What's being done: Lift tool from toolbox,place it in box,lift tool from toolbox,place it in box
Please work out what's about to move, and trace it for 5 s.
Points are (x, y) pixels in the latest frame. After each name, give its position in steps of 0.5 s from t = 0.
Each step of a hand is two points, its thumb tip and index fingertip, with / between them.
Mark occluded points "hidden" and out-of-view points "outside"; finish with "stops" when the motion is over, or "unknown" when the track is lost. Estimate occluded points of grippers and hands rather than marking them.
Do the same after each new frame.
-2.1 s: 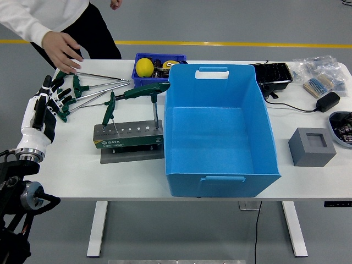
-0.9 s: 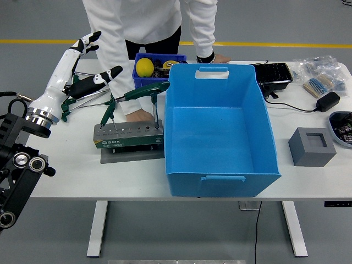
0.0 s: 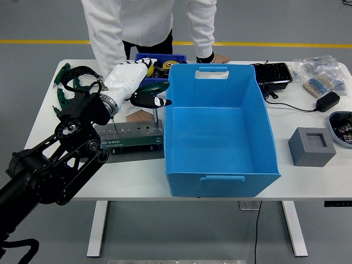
large green T-handle hex key: (150, 102) (150, 102) (150, 102) (150, 102) (151, 103) (153, 103) (157, 103) (163, 102) (165, 94) (165, 85) (168, 76)
small green T-handle hex key: (112, 119) (112, 119) (112, 119) (113, 119) (115, 119) (117, 119) (121, 118) (123, 118) (122, 116) (121, 114) (121, 113)
grey and green tool rack: (130, 141) (130, 141) (130, 141) (130, 141) (133, 141) (134, 140) (136, 139) stops
white and black robot hand: (171, 102)/(155, 62) (166, 103)/(149, 82) (170, 103)/(151, 83) (174, 102)/(150, 84) (173, 102)/(148, 85) (174, 102)/(149, 86) (176, 103)/(155, 88) (177, 102)/(163, 87) (177, 94)/(165, 79) (178, 84)/(166, 67) (181, 74)/(167, 57)
human hand on the left: (155, 119)/(149, 127) (155, 119)/(149, 127) (155, 119)/(149, 127) (155, 119)/(149, 127) (156, 119)/(150, 127) (157, 119)/(151, 126) (160, 120)/(153, 126) (163, 121)/(155, 127) (161, 120)/(154, 126) stops

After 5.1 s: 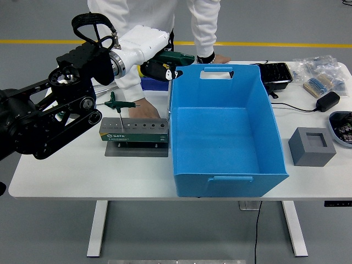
large green T-handle hex key: (168, 74) (174, 51) (196, 44) (225, 86) (215, 128) (185, 140) (177, 139) (180, 134) (196, 144) (204, 154) (203, 154)
light blue plastic box: (224, 133) (224, 133) (225, 133) (225, 133) (223, 133) (219, 134) (216, 135) stops
white and black robot hand: (182, 73)/(168, 55) (189, 48)/(173, 29) (210, 41)/(194, 19) (238, 85)/(226, 61) (248, 120)/(242, 100) (251, 119)/(250, 104) (229, 105)/(226, 90) (180, 84)/(172, 73) (143, 82)/(129, 72) (130, 87)/(114, 78) (139, 108)/(125, 96)
human hand on the left: (160, 119)/(152, 125) (159, 119)/(151, 125) (151, 117)/(142, 123) (137, 114)/(128, 119) (134, 115)/(126, 121) (136, 116)/(128, 122) (138, 116)/(130, 123) stops
human hand on the right: (214, 63)/(229, 61) (214, 63)/(229, 61) (214, 63)/(229, 61) (212, 65)/(228, 62) (208, 69)/(225, 65) (205, 69)/(224, 66) (202, 103)/(222, 104) (201, 150)/(210, 155) (206, 133)/(211, 139) (207, 108)/(215, 118) (214, 75)/(223, 79)

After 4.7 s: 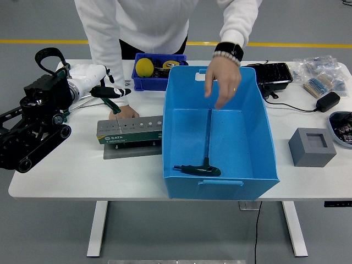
small green T-handle hex key: (114, 113) (117, 114) (118, 116) (118, 116) (118, 116) (118, 116) (117, 115) (117, 110) (122, 93) (146, 63) (205, 90)
white and black robot hand: (130, 91)/(113, 82) (145, 119)/(133, 105) (145, 124)/(134, 108) (140, 128)/(126, 115) (139, 130)/(123, 118) (137, 132)/(121, 118) (132, 132)/(117, 116) (127, 124)/(114, 111) (133, 104)/(118, 93) (162, 74)/(141, 62) (221, 101)/(197, 89)
human hand on the left: (139, 117)/(131, 123) (140, 117)/(132, 123) (140, 117)/(133, 123) (140, 117)/(133, 123) (140, 117)/(133, 123) (140, 117)/(133, 124) (137, 119)/(130, 124) (136, 119)/(128, 124) (134, 118)/(125, 122) (94, 64)/(84, 71) outside
human hand on the right: (207, 97)/(217, 108) (218, 60)/(226, 60) (215, 65)/(227, 64) (215, 65)/(227, 64) (215, 65)/(227, 64) (215, 65)/(227, 64) (215, 65)/(227, 64) (215, 65)/(227, 64) (215, 65)/(227, 64) (215, 65)/(228, 65) (181, 48)/(188, 49)

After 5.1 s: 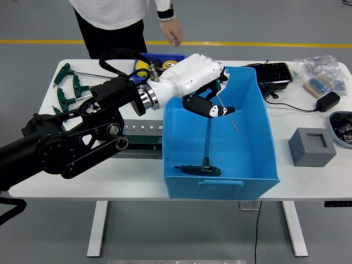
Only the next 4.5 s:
small green T-handle hex key: (218, 98) (232, 105) (214, 153) (197, 147) stops
white and black robot hand: (234, 109)/(209, 98) (236, 127)/(234, 114) (224, 116)/(225, 98) (167, 40)/(163, 19) (46, 17)/(69, 19) (16, 45)/(44, 49) (21, 34)/(41, 36) (39, 47)/(40, 38) (49, 58)/(44, 41) (42, 55)/(39, 39)
human hand on the right: (173, 44)/(178, 45) (62, 30)/(68, 27) outside outside outside outside outside outside outside outside

